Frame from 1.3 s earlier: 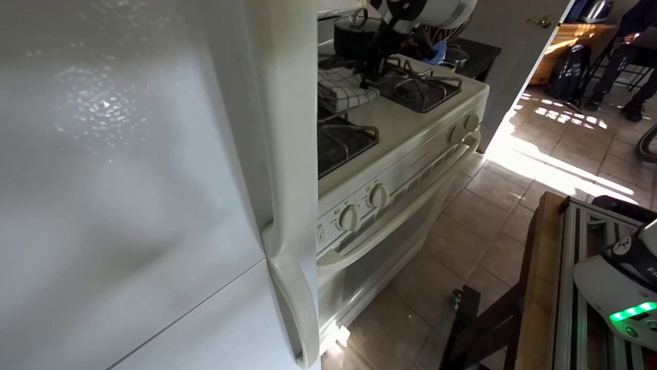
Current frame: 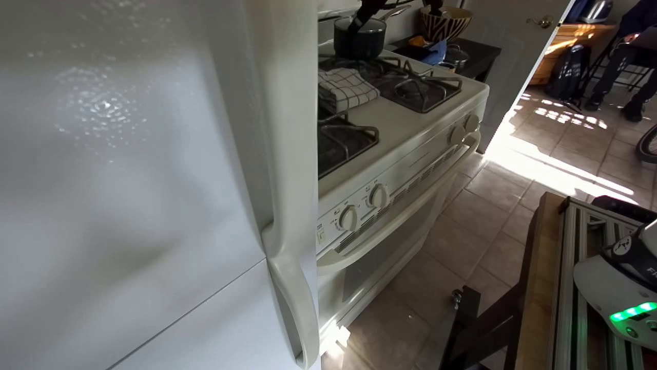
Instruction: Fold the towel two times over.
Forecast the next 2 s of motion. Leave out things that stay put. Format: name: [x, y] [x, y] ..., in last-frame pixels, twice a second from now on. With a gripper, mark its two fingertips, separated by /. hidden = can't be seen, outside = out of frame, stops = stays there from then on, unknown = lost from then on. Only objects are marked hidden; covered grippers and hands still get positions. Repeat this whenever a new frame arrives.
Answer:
gripper: [361, 21]/[352, 33] [376, 12]/[359, 22] [390, 14]/[370, 24] [396, 21]/[374, 31] [396, 21]/[374, 30]

